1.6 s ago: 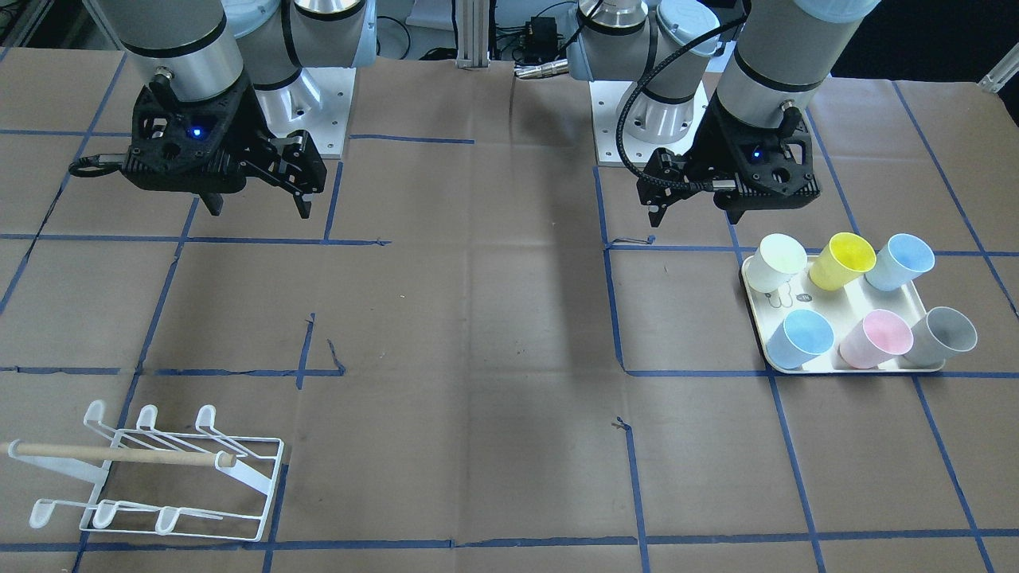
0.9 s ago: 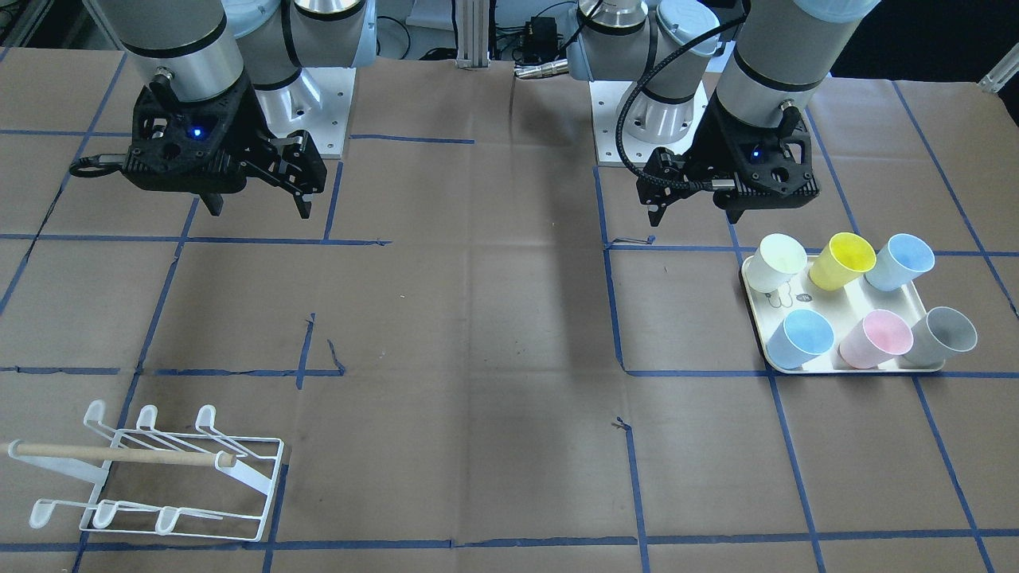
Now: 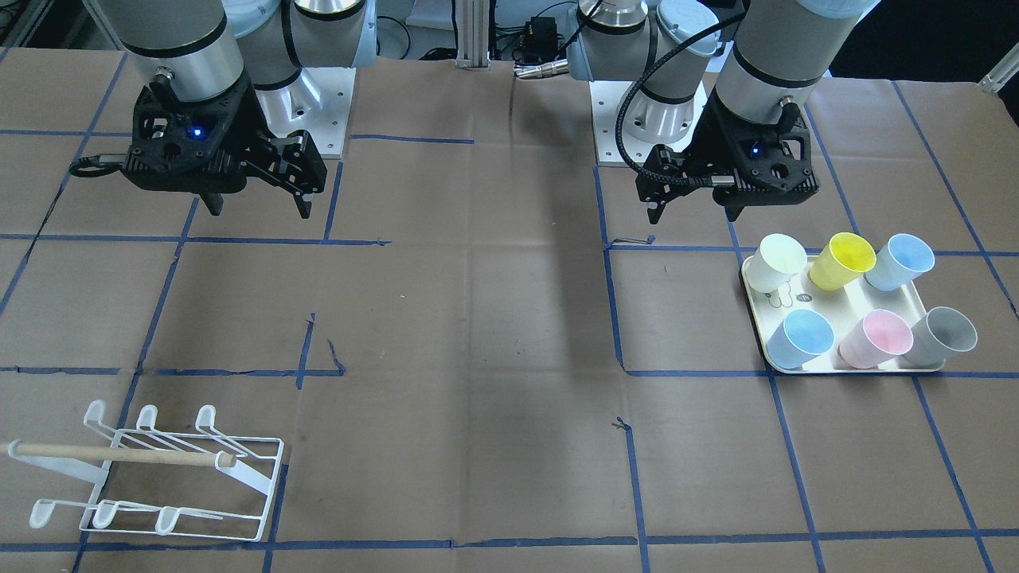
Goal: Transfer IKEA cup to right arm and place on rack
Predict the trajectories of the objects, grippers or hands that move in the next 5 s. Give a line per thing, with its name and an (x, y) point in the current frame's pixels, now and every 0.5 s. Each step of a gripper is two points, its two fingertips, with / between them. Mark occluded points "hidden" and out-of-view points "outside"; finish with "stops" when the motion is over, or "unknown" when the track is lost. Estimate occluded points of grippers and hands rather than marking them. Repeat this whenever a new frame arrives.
light blue cup: (799, 337) (799, 337) (799, 337) (799, 337) (799, 337) (799, 337) (799, 339) (806, 343) (818, 348) (824, 349) (805, 336)
robot's left gripper: (727, 217)/(656, 219) (788, 227)/(718, 227) (877, 231)/(810, 230) (879, 269)/(816, 268) (839, 313)/(781, 312) (810, 321)/(756, 321) (808, 325)/(757, 324) (798, 330)/(770, 329) (791, 332)/(790, 332) (841, 334)/(840, 334) (810, 313)/(808, 313)
robot's right gripper: (304, 211)/(224, 209) (304, 211)/(224, 209) (304, 212)/(224, 209) (307, 212)/(227, 210) (311, 226)/(233, 224) (317, 230)/(238, 230) (341, 242)/(265, 245) (386, 273)/(321, 278) (409, 279)/(364, 287) (409, 249)/(393, 264) (406, 236)/(397, 256)

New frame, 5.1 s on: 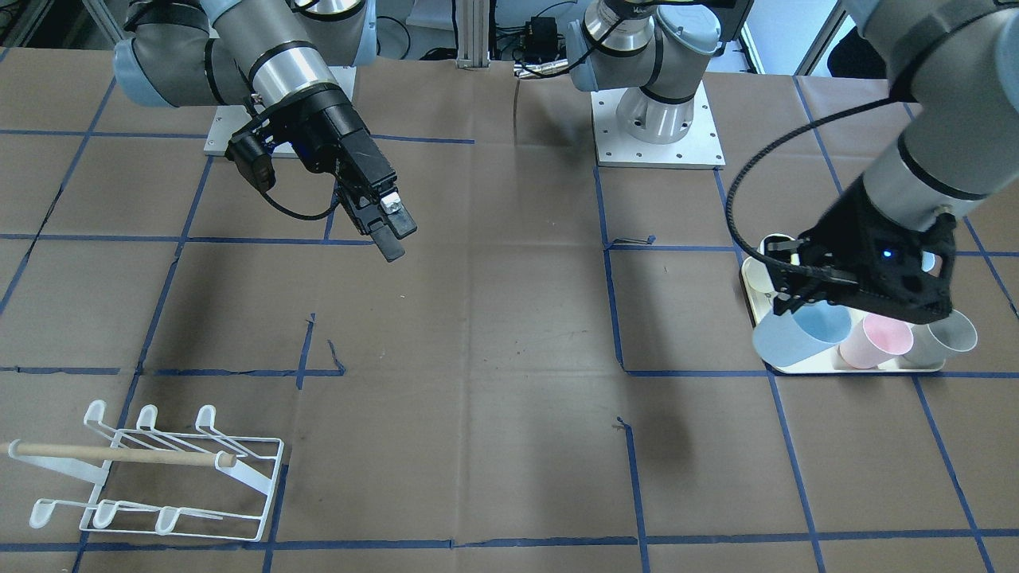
light blue cup: (801, 333) (699, 315) (597, 296) (530, 282) (521, 273) (509, 262) (502, 257) (497, 253) (491, 249) stops
robot's left gripper: (776, 309)/(775, 308) (637, 282)/(636, 281) (548, 240)/(547, 239) (527, 245)/(526, 243) (523, 242)/(522, 241) (510, 229)/(509, 228) (505, 222)/(504, 221) (502, 219)/(501, 218) (492, 215)/(492, 214) stops
robot's right gripper: (406, 235)/(397, 256) (406, 233)/(397, 255) (403, 229)/(396, 253) (392, 227)/(404, 244) (414, 229)/(424, 239) (448, 227)/(451, 235) (473, 249)/(471, 252) (480, 266)/(477, 267) (485, 273)/(481, 272) stops

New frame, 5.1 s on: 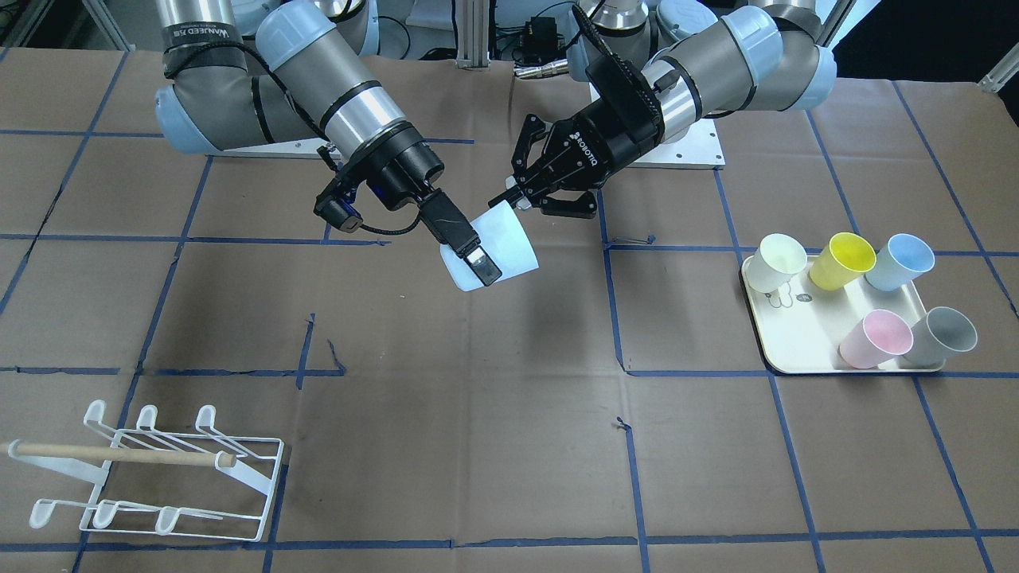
light blue cup: (489, 247) (485, 252) (481, 258) (423, 300) (339, 360) (256, 419) (166, 470) (102, 508) (121, 520) (144, 523) (168, 523)
robot's left gripper: (491, 213)/(490, 212) (498, 221)/(489, 207) (552, 246)/(505, 181) (642, 276)/(584, 215) (698, 327)/(629, 290) (725, 286)/(651, 274) (738, 196)/(664, 194) (746, 179)/(675, 173) (818, 172)/(752, 166) (848, 172)/(788, 167) (821, 205)/(766, 203)
robot's right gripper: (494, 279)/(490, 277) (494, 279)/(490, 278) (491, 283)/(488, 281) (434, 334)/(434, 333) (332, 407)/(316, 414) (247, 468)/(207, 478) (168, 499)/(103, 509) (125, 539)/(53, 547) (146, 552)/(79, 559) (167, 546)/(104, 552) (180, 538)/(114, 545)

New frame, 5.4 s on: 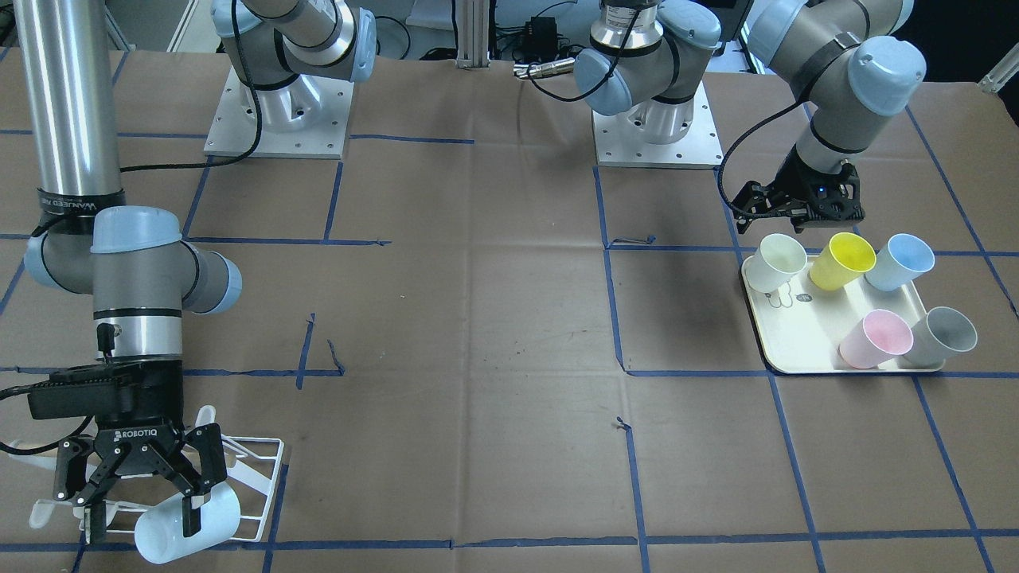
white cup: (775, 263) (775, 263) (787, 266) (809, 272) (813, 281) (747, 300) (681, 320) (617, 330) (562, 316) (507, 302) (496, 292)
robot's left gripper: (793, 229)/(742, 230) (785, 252)/(736, 252) (773, 261)/(747, 261) (778, 267)/(777, 267) (827, 265)/(825, 265) (824, 277)/(822, 276) (690, 299)/(688, 298) (598, 306)/(596, 304) (536, 289)/(534, 287) (496, 272)/(495, 271) (477, 264)/(475, 262)
robot's right gripper: (188, 531)/(99, 540) (165, 519)/(67, 530) (172, 443)/(49, 462) (260, 354)/(154, 384) (317, 293)/(259, 329) (333, 257)/(301, 298) (333, 256)/(306, 296) (342, 254)/(314, 294) (342, 252)/(325, 290) (357, 254)/(356, 283) (361, 257)/(373, 276)

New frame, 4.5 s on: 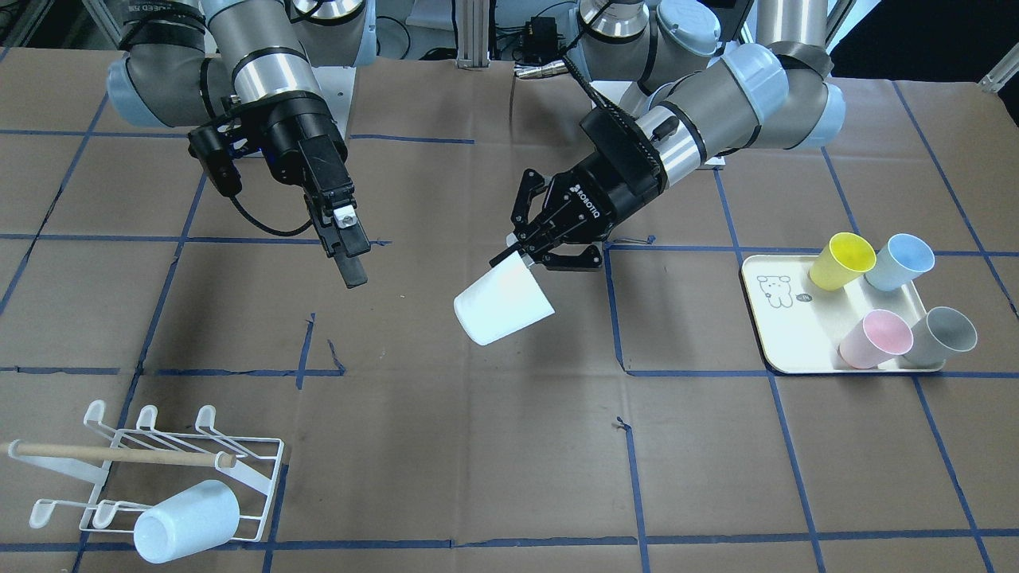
white cup: (503, 301) (495, 292) (487, 283) (482, 277) (482, 277) (482, 277) (483, 277) (484, 276) (484, 273) (482, 273) (475, 282)
robot's left gripper: (494, 271)/(492, 269) (476, 264)/(475, 262) (474, 253)/(472, 251) (473, 250)/(472, 248) (473, 250)/(472, 248) (473, 250)/(472, 248) (474, 249)/(473, 247) (474, 249)/(473, 247) (474, 248)/(473, 246) (484, 258)/(470, 238) (524, 275)/(476, 211)
robot's right gripper: (357, 255)/(358, 283) (363, 257)/(375, 275) (399, 252)/(408, 260) (421, 245)/(428, 252) (447, 250)/(449, 256) (465, 278)/(464, 278) (472, 294)/(470, 292) (475, 303)/(472, 300) stops

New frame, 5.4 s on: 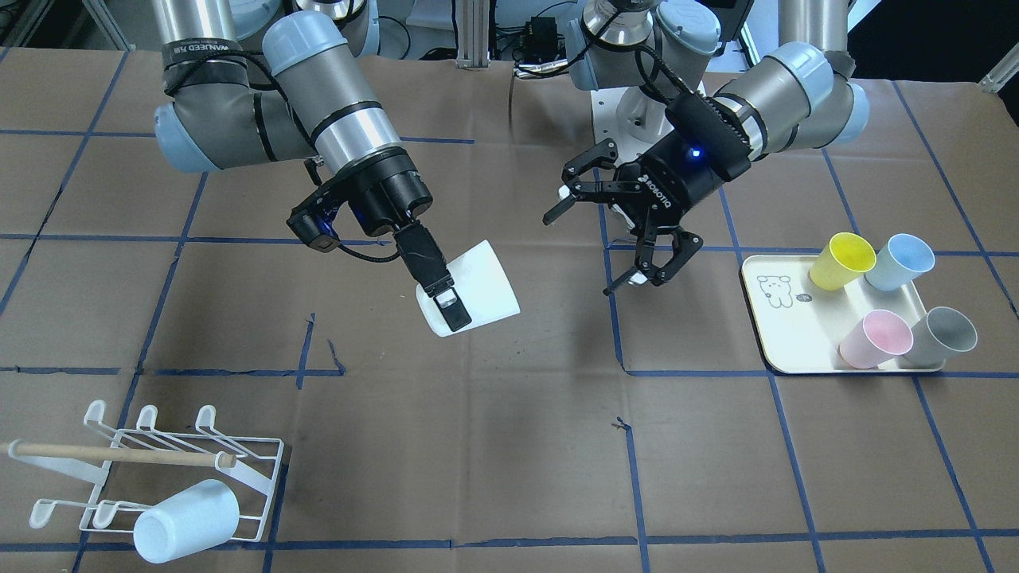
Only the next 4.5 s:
white cup: (468, 290) (370, 332) (249, 382) (122, 435) (37, 479) (2, 514) (20, 514) (37, 514) (56, 515) (77, 519)
robot's left gripper: (598, 290)/(543, 224) (678, 344)/(609, 288) (739, 392)/(659, 364) (741, 307)/(668, 303) (733, 226)/(664, 230) (732, 202)/(663, 207) (733, 203)/(662, 209) (736, 214)/(665, 220) stops
robot's right gripper: (460, 325)/(460, 322) (345, 374)/(348, 376) (258, 413)/(237, 422) (123, 461)/(76, 464) outside outside outside (7, 545)/outside (28, 536)/outside (30, 532)/outside

